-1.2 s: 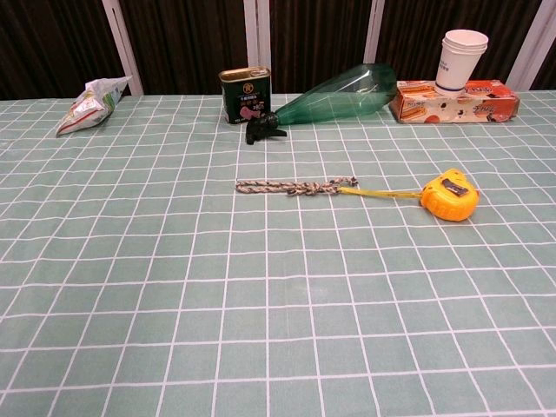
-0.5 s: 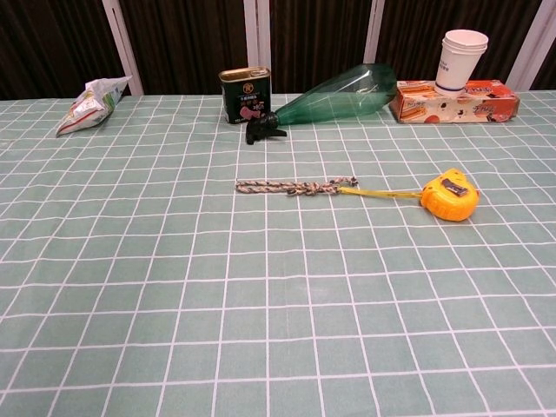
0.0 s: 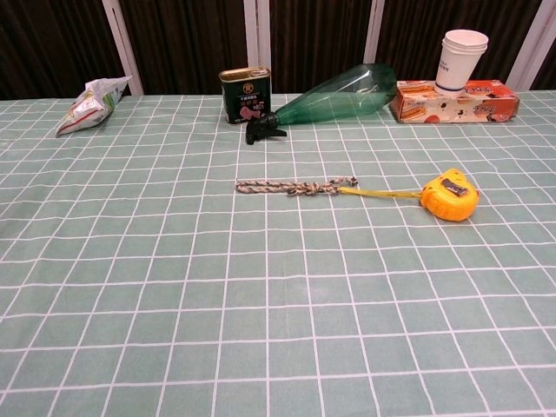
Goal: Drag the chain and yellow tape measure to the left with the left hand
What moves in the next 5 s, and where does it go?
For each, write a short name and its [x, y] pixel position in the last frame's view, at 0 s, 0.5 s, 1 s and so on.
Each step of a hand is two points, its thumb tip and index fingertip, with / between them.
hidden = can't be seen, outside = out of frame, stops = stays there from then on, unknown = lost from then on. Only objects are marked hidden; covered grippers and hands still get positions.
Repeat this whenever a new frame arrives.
yellow tape measure: [449, 195] [449, 195] [449, 195] [449, 195] [449, 195] [449, 195] [449, 195] [449, 195] [445, 195] [426, 194] [369, 191]
braided rope chain: [297, 187] [297, 187] [297, 187] [297, 187] [297, 187] [297, 187] [298, 186] [299, 185] [296, 171] [279, 143] [226, 125]
left robot hand: outside [142, 164]/[167, 116] [227, 174]/[240, 153] [244, 183]/[252, 170] [246, 192]/[251, 182] [245, 195]/[250, 185] [247, 192]/[251, 182] [248, 184]/[252, 176] [244, 162]/[249, 154] [225, 125]/[230, 117] [169, 101]/[175, 92]

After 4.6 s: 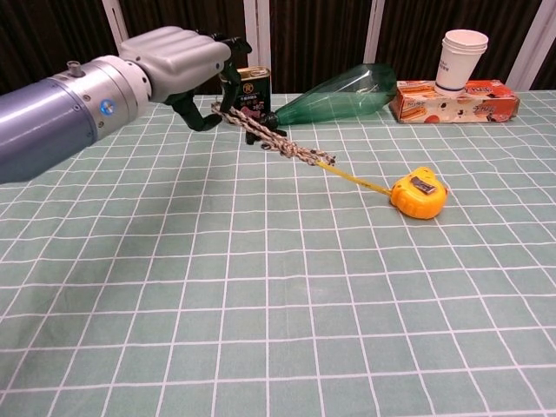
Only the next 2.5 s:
yellow tape measure: [419, 194] [356, 190] [268, 187] [192, 186] [125, 187] [112, 188]
braided rope chain: [274, 138] [215, 122] [117, 106] [45, 112] [14, 130] [8, 179]
left robot hand: [219, 118]/[224, 110] [156, 97]/[162, 88] [52, 80]/[59, 69] outside outside outside

